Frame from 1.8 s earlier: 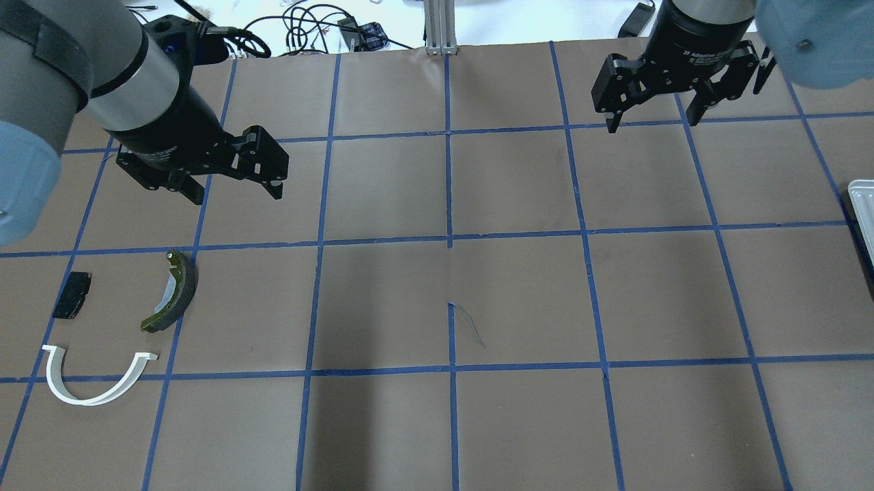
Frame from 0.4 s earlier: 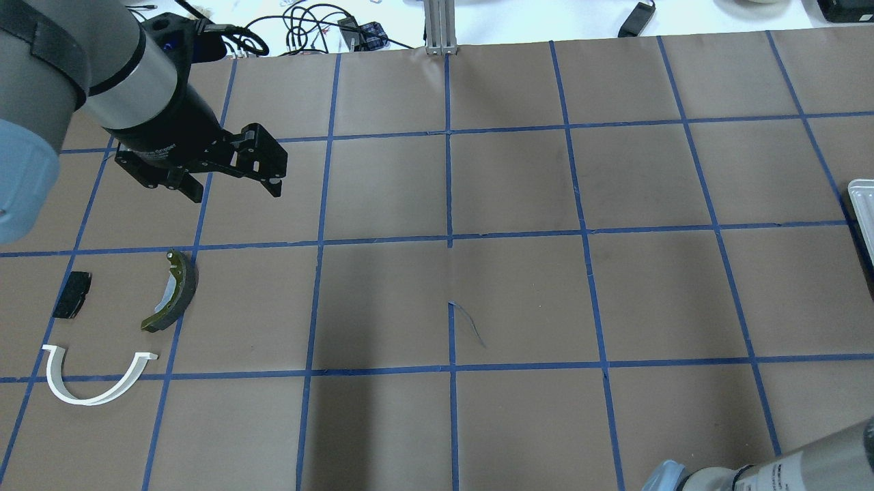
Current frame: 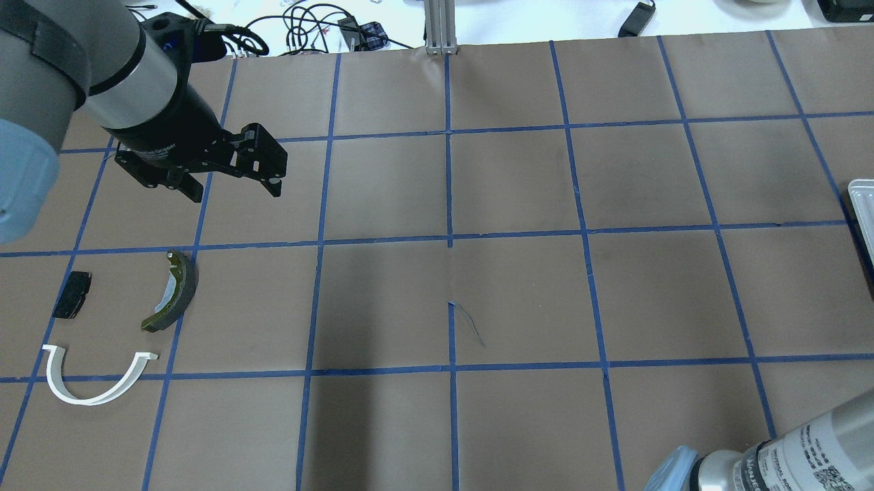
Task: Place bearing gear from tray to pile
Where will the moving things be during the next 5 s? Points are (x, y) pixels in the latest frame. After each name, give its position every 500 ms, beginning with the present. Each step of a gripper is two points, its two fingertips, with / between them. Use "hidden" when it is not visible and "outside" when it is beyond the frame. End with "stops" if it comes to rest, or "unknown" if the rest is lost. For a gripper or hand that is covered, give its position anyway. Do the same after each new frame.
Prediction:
robot's left gripper: (204, 197)/(276, 191) (205, 197)/(276, 191) (205, 197)/(277, 191) (205, 197)/(277, 191) (204, 197)/(276, 191) (204, 197)/(276, 191) (204, 197)/(276, 192) (205, 198)/(276, 192) (205, 197)/(277, 192) (212, 204)/(283, 198) (251, 235)/(315, 227)
robot's right gripper: outside outside outside outside outside outside (763, 184)/(772, 175) (570, 215)/(583, 210) (459, 263)/(472, 261) (421, 275)/(439, 274) (506, 215)/(555, 205)

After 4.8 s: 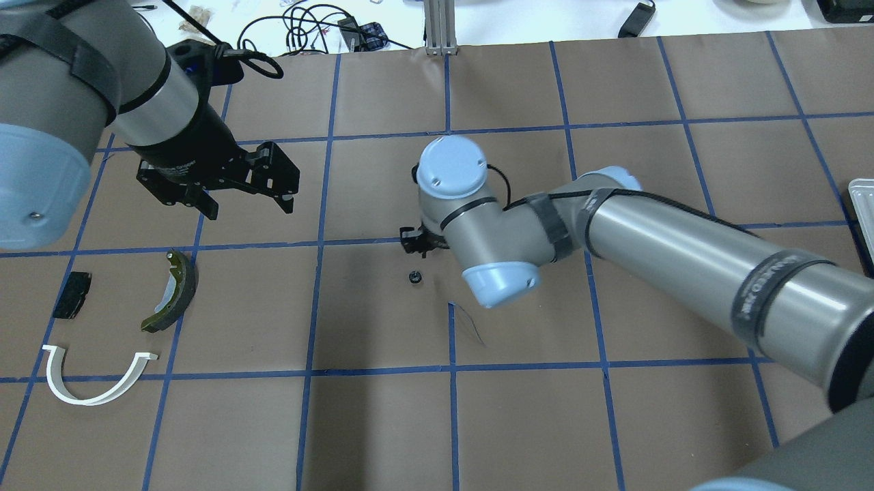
small black bearing gear: (415, 277) (415, 277) (415, 277) (415, 277) (415, 277) (414, 277) (408, 275) (353, 257) (231, 254) (91, 279) (110, 304)
robot's left gripper: (225, 220)/(293, 213) (308, 254)/(365, 245) (374, 274)/(424, 268) (388, 281)/(434, 278) (395, 285)/(429, 283) (398, 282)/(421, 281) (402, 278)/(414, 278) (373, 252)/(386, 252) (209, 244)/(224, 244) (79, 280)/(93, 282) (104, 303)/(116, 304)
robot's right gripper: (445, 246)/(484, 241) (595, 190)/(646, 175) (789, 196)/(837, 177) outside outside outside outside outside outside outside (745, 197)/(759, 194)

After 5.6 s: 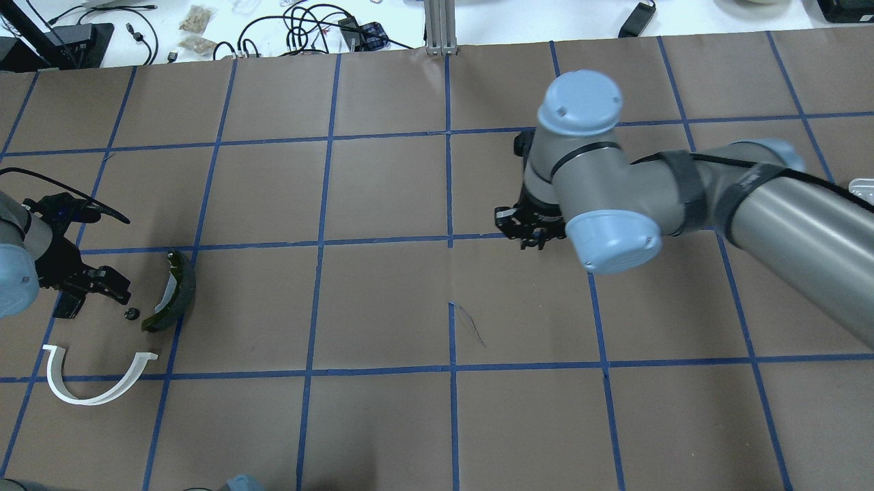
small black bearing gear: (533, 244) (441, 279) (411, 289) (408, 291) (408, 291) (408, 291) (408, 291) (399, 291) (389, 282) (330, 263) (189, 252)
robot's left gripper: (84, 295)/(125, 299) (79, 266)/(131, 268) (160, 240)/(219, 232) (288, 247)/(343, 238) (366, 282)/(415, 270) (377, 296)/(422, 286) (383, 295)/(418, 287) (393, 291)/(404, 289) (390, 285)/(401, 283) (333, 257)/(345, 255) (146, 251)/(159, 252)
robot's right gripper: (529, 246)/(543, 246) (427, 288)/(440, 289) (418, 264)/(451, 263) (524, 182)/(580, 178) (598, 142)/(669, 136) (605, 177)/(679, 169) (595, 181)/(668, 176) (610, 170)/(686, 163) (613, 183)/(689, 176) (612, 171)/(690, 167) (614, 159)/(692, 154)

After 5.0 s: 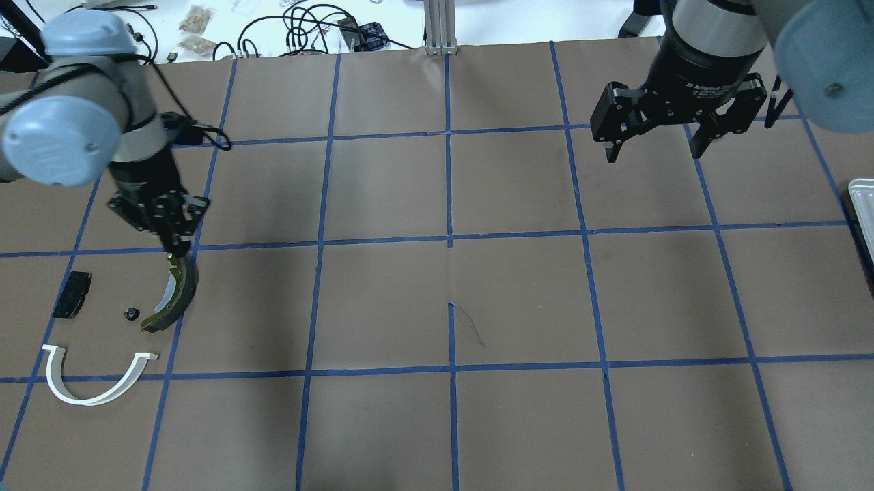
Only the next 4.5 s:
small black bearing gear: (179, 251) (137, 279) (101, 305) (122, 312) stops
robot's left gripper: (136, 252)/(149, 254) (71, 288)/(82, 290) (96, 304)/(107, 306) (75, 290)/(113, 299) (66, 224)/(119, 234) (156, 154)/(227, 157) (203, 173)/(277, 173) (214, 176)/(286, 170) (217, 171)/(288, 165) (218, 165)/(288, 159)

